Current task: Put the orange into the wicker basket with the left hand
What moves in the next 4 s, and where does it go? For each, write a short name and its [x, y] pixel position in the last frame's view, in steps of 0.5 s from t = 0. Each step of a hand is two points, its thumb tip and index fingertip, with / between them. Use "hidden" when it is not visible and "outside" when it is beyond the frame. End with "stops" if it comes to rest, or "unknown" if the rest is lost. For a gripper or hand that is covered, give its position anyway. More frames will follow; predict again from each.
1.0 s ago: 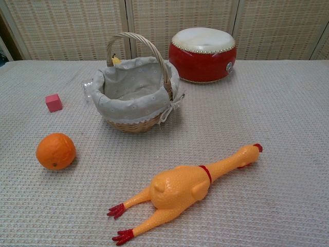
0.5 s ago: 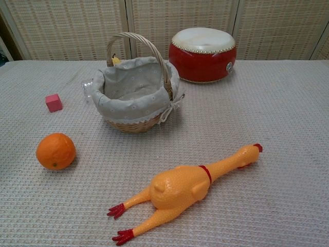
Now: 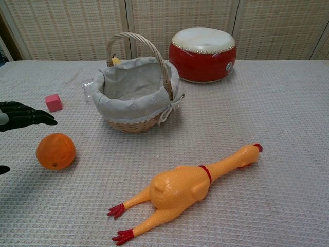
orange: [56, 151] [56, 151] [59, 153] [47, 132] [60, 79] [111, 68] [125, 73] [135, 101] [134, 100]
left robot hand: [9, 169]/[56, 123] [30, 170]/[72, 131] [43, 175]/[81, 137] [40, 146]/[65, 119] [54, 94]/[77, 64] [106, 80]/[127, 52] [110, 79]/[130, 42] [81, 77]/[101, 35] outside

